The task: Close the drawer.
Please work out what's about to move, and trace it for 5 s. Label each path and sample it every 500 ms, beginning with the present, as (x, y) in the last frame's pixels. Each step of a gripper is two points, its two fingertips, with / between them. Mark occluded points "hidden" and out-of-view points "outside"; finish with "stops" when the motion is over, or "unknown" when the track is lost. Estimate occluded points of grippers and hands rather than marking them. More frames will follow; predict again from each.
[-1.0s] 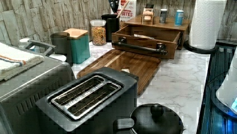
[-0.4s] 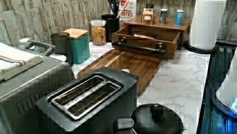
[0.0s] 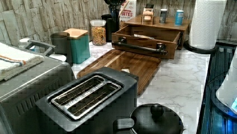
wooden drawer with black handle: (146, 41) (146, 41) (146, 41) (147, 40) (148, 39) (148, 39) (151, 36) (154, 32) stops
black robot gripper: (115, 22)/(117, 22) (120, 39)/(123, 39) (125, 52)/(128, 52) (129, 53)/(132, 53) (133, 53)/(136, 53) (137, 54)/(140, 54) (138, 49)/(141, 49) (140, 42)/(142, 42) (141, 40)/(143, 40) stops

